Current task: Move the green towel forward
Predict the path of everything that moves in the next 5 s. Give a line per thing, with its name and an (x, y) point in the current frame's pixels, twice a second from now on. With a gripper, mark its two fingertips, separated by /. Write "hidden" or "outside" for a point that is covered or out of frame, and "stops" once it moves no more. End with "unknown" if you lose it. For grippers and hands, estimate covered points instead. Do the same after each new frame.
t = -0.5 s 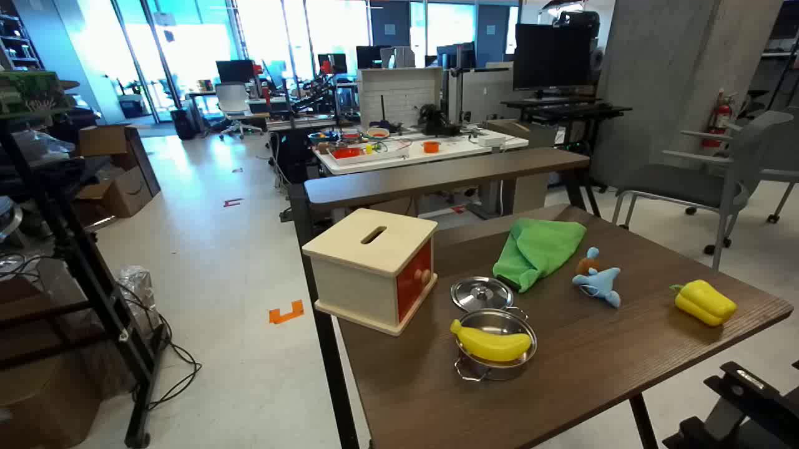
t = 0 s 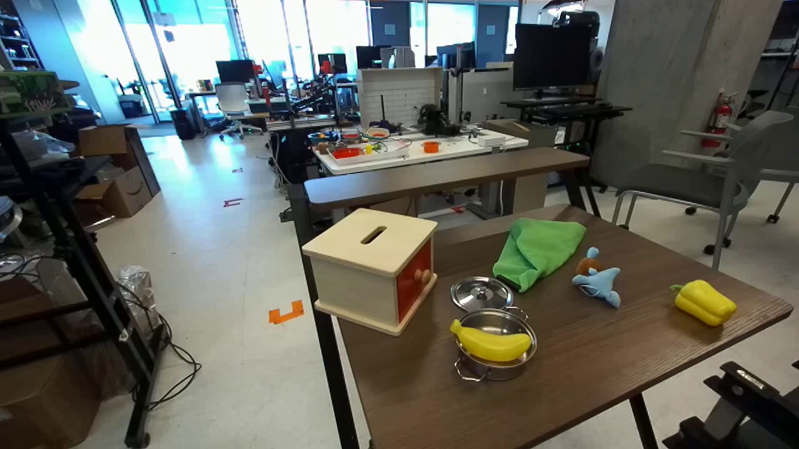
green towel: (538, 251) (538, 251) (538, 251) (538, 251) (538, 251) (538, 251) (541, 254) (561, 254) (582, 254) (611, 259) (637, 270)
blue and orange plush toy: (597, 278) (597, 278) (597, 278) (597, 278) (597, 278) (597, 278) (597, 278) (598, 279) (599, 281) (620, 288) (651, 302)
gripper: outside outside (639, 123)/(604, 134) (561, 172)/(530, 184) (550, 206)/(520, 220) (549, 221)/(520, 235) (554, 239)/(526, 253) (568, 240)/(540, 256) (601, 251)/(573, 267) (629, 256)/(601, 274) (654, 266)/(628, 286)

